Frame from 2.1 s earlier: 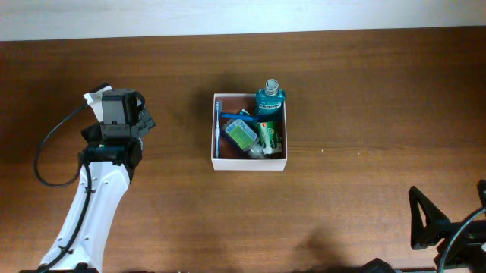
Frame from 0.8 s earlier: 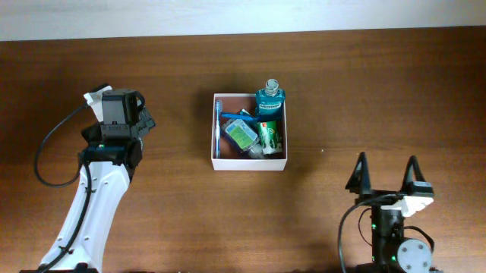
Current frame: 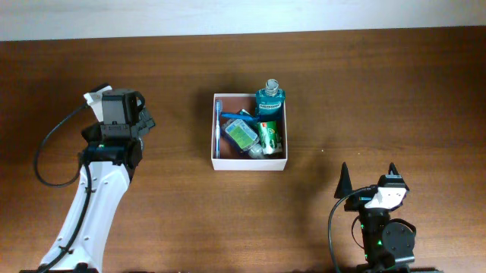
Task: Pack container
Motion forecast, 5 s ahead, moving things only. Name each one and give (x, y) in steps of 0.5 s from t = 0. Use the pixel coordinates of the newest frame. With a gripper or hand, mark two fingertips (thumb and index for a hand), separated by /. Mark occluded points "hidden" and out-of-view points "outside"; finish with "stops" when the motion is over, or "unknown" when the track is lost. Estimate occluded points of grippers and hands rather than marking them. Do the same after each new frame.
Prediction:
robot's left gripper: (98, 131)/(134, 111) (98, 131)/(134, 111) (96, 131)/(132, 111) (97, 193)/(133, 171) (95, 185)/(130, 167) (113, 176)/(155, 172) stops

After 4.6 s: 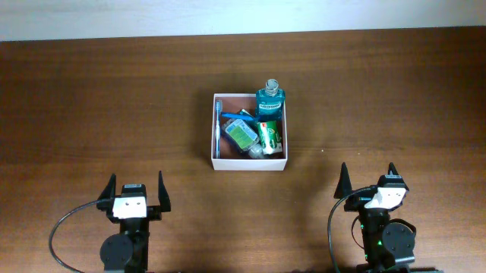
teal mouthwash bottle: (270, 102) (270, 102) (307, 89) (330, 99) stops
clear pump soap bottle: (243, 137) (243, 137) (243, 137) (243, 136) (252, 134) (287, 123) (243, 123) (198, 122) (163, 121) stops
green soap packet: (270, 137) (270, 137) (270, 137) (270, 137) (267, 139) (256, 148) hidden hidden hidden (249, 143) (247, 132)
blue disposable razor: (241, 117) (241, 117) (244, 114) (250, 110) stops
human hand: outside (260, 86)/(270, 74) (302, 71)/(309, 56) (303, 92)/(311, 77) (239, 131)/(240, 112) (270, 124)/(266, 107) (235, 113)/(232, 93) (201, 101)/(198, 80) (186, 102)/(185, 80) (237, 140)/(245, 121) (240, 137)/(249, 115)

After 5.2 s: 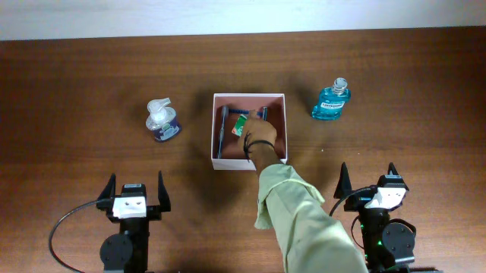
green soap packet: (247, 127) (250, 134) (253, 135) (286, 126) (335, 143) (356, 145) stops
toothpaste tube: hidden (254, 138) (251, 139) (285, 118) (325, 143) stops
blue and white toothbrush: (222, 133) (222, 133) (222, 133) (222, 133) (222, 133) (221, 131) (219, 128) (234, 135) (205, 146) (183, 156) (164, 165)
blue disposable razor: (248, 113) (248, 113) (248, 113) (248, 113) (248, 113) (247, 116) (244, 123) hidden (187, 133) (181, 144) (175, 157)
human hand: (241, 136)/(251, 113) (245, 144)/(254, 124) (247, 147)/(260, 125) (275, 139)/(296, 121) (305, 145)/(328, 130) (255, 128)/(257, 107) (239, 129)/(245, 109) (232, 135)/(245, 116) (197, 147)/(202, 131) (198, 157)/(201, 143) (211, 166)/(212, 154)

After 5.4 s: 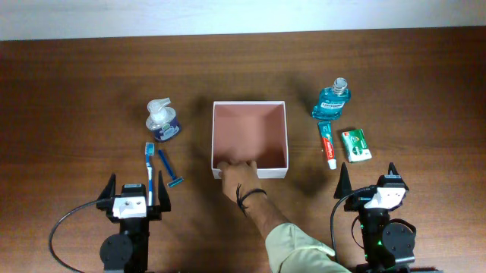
human hand: (221, 174)/(222, 163) (205, 156)/(203, 139) (214, 114)/(212, 102) (254, 104)/(251, 89) outside outside outside outside outside outside outside

